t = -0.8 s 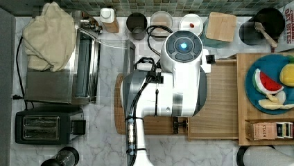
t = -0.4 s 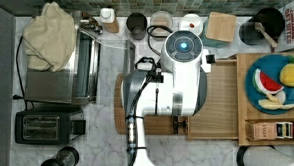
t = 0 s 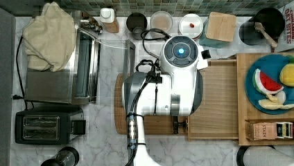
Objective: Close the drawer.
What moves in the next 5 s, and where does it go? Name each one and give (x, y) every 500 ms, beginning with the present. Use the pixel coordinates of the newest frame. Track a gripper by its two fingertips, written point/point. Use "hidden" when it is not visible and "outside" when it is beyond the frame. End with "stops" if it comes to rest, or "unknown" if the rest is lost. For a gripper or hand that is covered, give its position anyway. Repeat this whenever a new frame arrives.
wooden drawer with black handle: (212, 100) (212, 100) (212, 100) (212, 100) (216, 100) (225, 100) (235, 100) (246, 99) (259, 99) stops
gripper: (173, 76)/(169, 74) (167, 78)/(163, 77) (161, 92)/(157, 91) (167, 96)/(163, 96) (168, 95)/(165, 94) (178, 94)/(174, 94) (191, 94)/(187, 94) (221, 94)/(217, 94) (225, 94)/(221, 93) stops

